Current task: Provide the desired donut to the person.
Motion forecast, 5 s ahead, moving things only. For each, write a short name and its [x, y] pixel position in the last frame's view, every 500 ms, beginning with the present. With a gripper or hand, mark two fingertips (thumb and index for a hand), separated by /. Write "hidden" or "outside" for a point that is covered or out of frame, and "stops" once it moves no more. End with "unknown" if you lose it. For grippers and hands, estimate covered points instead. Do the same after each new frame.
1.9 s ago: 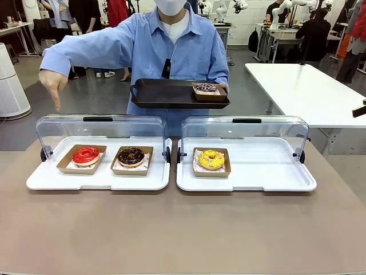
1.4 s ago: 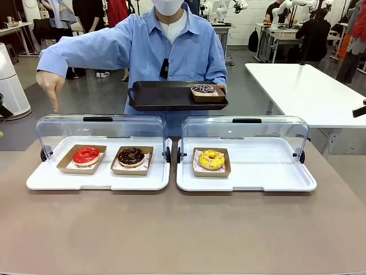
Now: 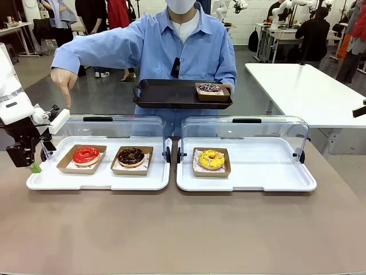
red glazed donut in paper box: [82, 159] [82, 159] [82, 159] [82, 159] [82, 159] [82, 159] [81, 160] [81, 161] [73, 141] [61, 108] [57, 80]
hand on the left: [70, 89]/[69, 108] [71, 88]/[70, 107] [71, 88]/[70, 106] [71, 89]/[70, 107] [71, 91]/[70, 108] [71, 92]/[70, 109] [98, 89]/[96, 105] [124, 87]/[122, 101] [136, 86]/[133, 99] [139, 86]/[135, 98] [140, 86]/[135, 97]
robot's left gripper: [39, 173]/[53, 153] [38, 177]/[53, 158] [45, 179]/[58, 161] [53, 181]/[66, 163] [59, 180]/[67, 168] [63, 177]/[67, 171] [64, 175]/[66, 173] [64, 172]/[64, 172] [40, 172]/[41, 171] [23, 134]/[23, 133] [33, 84]/[33, 84]

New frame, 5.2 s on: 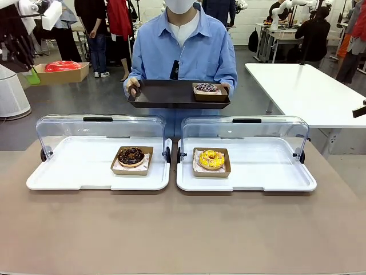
red glazed donut in paper box: [60, 73] [59, 72] [59, 73] [59, 73] [92, 71] [133, 75] [148, 85] [146, 91] [146, 95] [146, 98] [145, 103]
black serving tray: [179, 95] [175, 95] [171, 109] stops
white-drizzled chocolate donut in paper box: [209, 92] [210, 91] [210, 105] stops
hand on the left: [139, 86]/[135, 96] [132, 88]/[125, 97] [124, 97]/[117, 111] [125, 97]/[118, 111] [123, 95]/[117, 109] [121, 93]/[116, 108] [120, 93]/[115, 107] stops
hand on the right: [222, 84]/[227, 94] [224, 82]/[230, 93] [228, 95]/[234, 105] [229, 95]/[234, 106] [229, 95]/[234, 106] stops
robot's left gripper: [37, 84]/[37, 84] [35, 83]/[35, 83] [35, 83]/[35, 83] [35, 83]/[35, 83] [66, 80]/[66, 80] [122, 84]/[122, 84] [131, 88]/[132, 88] [131, 96]/[131, 96] [130, 100]/[131, 100] [130, 105]/[130, 104] [129, 106]/[132, 103]

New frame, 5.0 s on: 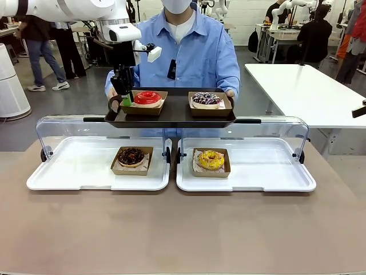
red glazed donut in paper box: [145, 103] [144, 104] [142, 105] [146, 99] [149, 92] [172, 87] [207, 84] [242, 80] [269, 83] [290, 91] [310, 98]
black serving tray: [170, 108] [170, 109] [169, 110] [172, 103] [175, 97] [193, 91] [221, 85] [249, 79] [270, 81] [288, 88] [305, 95]
white-drizzled chocolate donut in paper box: [209, 104] [209, 105] [207, 107] [208, 100] [210, 93] [221, 86] [237, 78] [254, 71] [269, 72] [282, 79] [296, 86]
hand on the left: [117, 94]/[116, 109] [116, 96]/[116, 110] [114, 97]/[113, 111] [118, 91]/[118, 105] [122, 85]/[123, 99] [149, 83]/[151, 95] [190, 83]/[194, 92] [232, 83]/[238, 89] [264, 88]/[269, 93] [289, 97]/[292, 102] [315, 105]/[316, 111]
hand on the right: [226, 93]/[232, 104] [226, 95]/[232, 105] [225, 96]/[230, 106] [225, 90]/[230, 100] [225, 84]/[230, 93] [229, 78]/[235, 85] [236, 71]/[243, 75] [243, 65]/[252, 65] [254, 66]/[262, 66] [267, 72]/[275, 73] [281, 78]/[287, 81]
robot's left gripper: [129, 106]/[132, 103] [126, 107]/[133, 99] [124, 106]/[133, 96] [94, 110]/[108, 99] [39, 129]/[60, 111] [27, 135]/[49, 117] [28, 135]/[50, 116] [27, 134]/[50, 116] outside outside outside

